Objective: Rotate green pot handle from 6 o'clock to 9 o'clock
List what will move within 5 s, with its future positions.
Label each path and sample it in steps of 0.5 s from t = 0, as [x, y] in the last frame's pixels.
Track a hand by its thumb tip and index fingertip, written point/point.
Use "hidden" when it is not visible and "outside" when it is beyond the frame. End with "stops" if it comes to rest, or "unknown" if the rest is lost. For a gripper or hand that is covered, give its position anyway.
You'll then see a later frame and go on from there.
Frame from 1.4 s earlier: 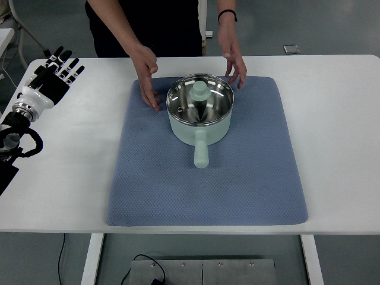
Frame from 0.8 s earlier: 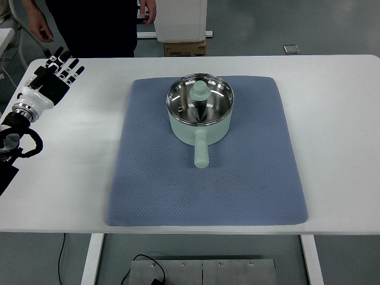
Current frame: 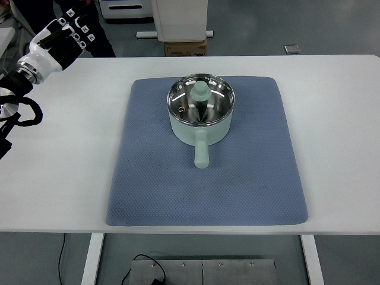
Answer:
green pot with lid: [200, 114] [200, 114] [200, 114] [200, 114] [200, 114] [198, 113] [194, 112] [191, 109] [189, 106] stops
black and white robot hand: [99, 32]/[93, 20] [190, 54]/[196, 46] [238, 141]/[247, 116] [226, 161]/[234, 135] [213, 180]/[221, 153] [196, 183]/[204, 158] [177, 176]/[183, 149] [161, 162]/[165, 137] [145, 145]/[145, 120] [136, 127]/[134, 103] [128, 109]/[124, 85]

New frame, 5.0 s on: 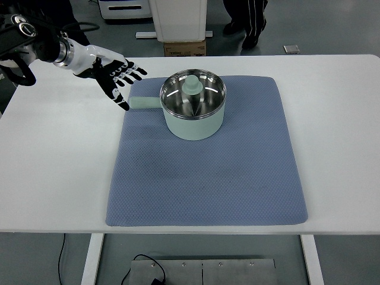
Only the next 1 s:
black and white robot hand: [128, 110]/[124, 85] [117, 91]/[114, 73] [106, 72]/[103, 61]

